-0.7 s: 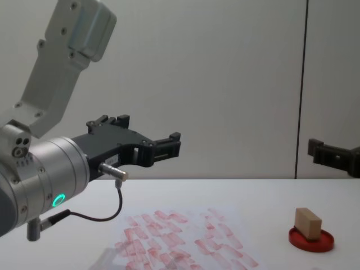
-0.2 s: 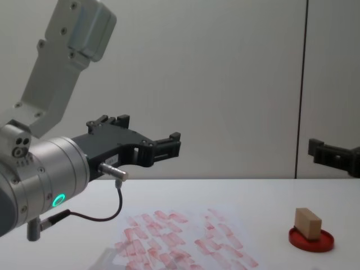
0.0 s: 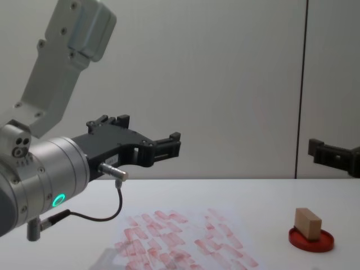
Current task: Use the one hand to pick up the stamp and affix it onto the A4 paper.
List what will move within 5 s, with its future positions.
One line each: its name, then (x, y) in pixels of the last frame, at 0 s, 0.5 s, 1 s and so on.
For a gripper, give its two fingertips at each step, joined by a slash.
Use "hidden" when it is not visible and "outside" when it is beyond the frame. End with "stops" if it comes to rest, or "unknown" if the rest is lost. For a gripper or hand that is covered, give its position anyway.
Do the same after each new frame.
wooden block stamp: (308, 224) (308, 224) (308, 224) (308, 224) (308, 224) (307, 224) (305, 224) (284, 207) (262, 190) (239, 195) (230, 208)
right gripper: (312, 148)/(359, 151) (301, 164)/(352, 165) (290, 180)/(345, 178) (284, 193)/(338, 192) (282, 206)/(333, 206) (286, 214)/(323, 213) (294, 219)/(307, 218) (273, 203)/(287, 202) (253, 187)/(266, 186) (230, 192)/(243, 191) (220, 204)/(234, 203)

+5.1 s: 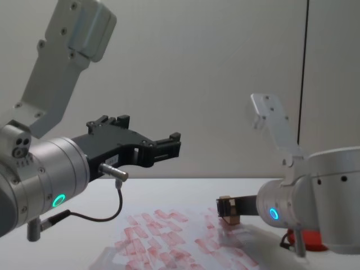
wooden block stamp: (228, 210) (226, 212) (224, 214) (222, 216) (235, 188) (247, 160) (279, 174) (315, 198) (319, 221) (318, 226) (318, 226)
right gripper: (219, 206)/(232, 205) (217, 208)/(230, 207) (215, 210)/(228, 209) (213, 212)/(226, 210) (226, 186)/(239, 184) (238, 159)/(251, 158) (269, 173)/(282, 171) (304, 196)/(318, 195) (306, 212)/(326, 212) (292, 215)/(336, 214) (288, 194)/(341, 191)

